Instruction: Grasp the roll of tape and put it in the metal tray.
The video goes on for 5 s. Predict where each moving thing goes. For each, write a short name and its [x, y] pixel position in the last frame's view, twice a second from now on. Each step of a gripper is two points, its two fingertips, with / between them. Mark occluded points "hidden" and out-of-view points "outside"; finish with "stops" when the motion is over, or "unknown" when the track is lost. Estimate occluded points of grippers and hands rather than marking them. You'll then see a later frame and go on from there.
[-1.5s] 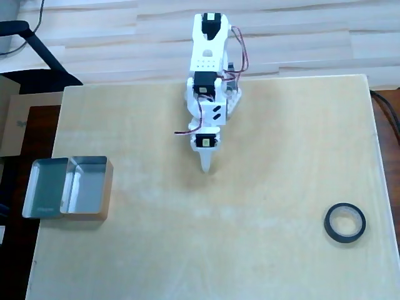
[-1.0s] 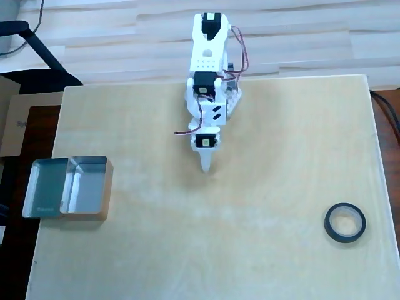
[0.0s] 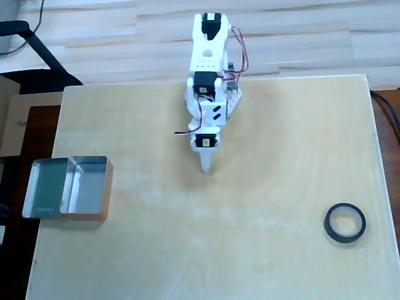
white robot gripper: [206, 172]/[206, 170] [206, 172]/[206, 170] [206, 172]/[206, 170] [206, 172]/[206, 170] [206, 172]/[206, 170] [206, 172]/[206, 170] [206, 171]/[206, 170] [212, 162]/[212, 163] [231, 149]/[230, 151] [274, 167]/[273, 167] [317, 184]/[315, 183]

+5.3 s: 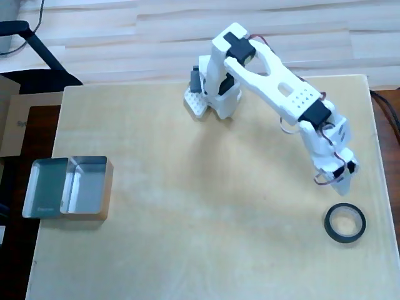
black tape roll: [345, 223] [345, 223] [345, 223] [345, 223] [345, 223] [345, 223] [348, 218] [342, 228] [219, 249] [129, 242] [108, 219]
white robot gripper: [343, 195]/[341, 193] [351, 211]/[348, 208] [346, 211]/[342, 207] [349, 216]/[339, 204] [347, 218]/[336, 205] [342, 216]/[335, 206] [343, 211]/[339, 203] [335, 220]/[332, 214] [218, 239]/[218, 234] [131, 232]/[133, 227] [108, 208]/[111, 202]

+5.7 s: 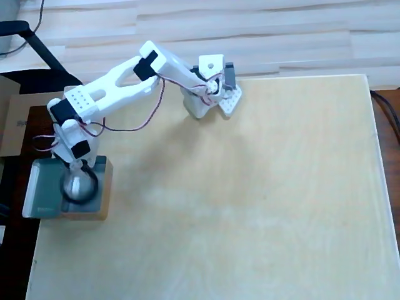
black tape roll: [79, 185] [87, 192] stops
white robot gripper: [76, 174]/[81, 168] [74, 188]/[86, 179] [116, 214]/[122, 210] [151, 173]/[153, 172] [181, 115]/[183, 116] [198, 123]/[199, 124] [206, 166]/[206, 167] [212, 173]/[212, 171] stops

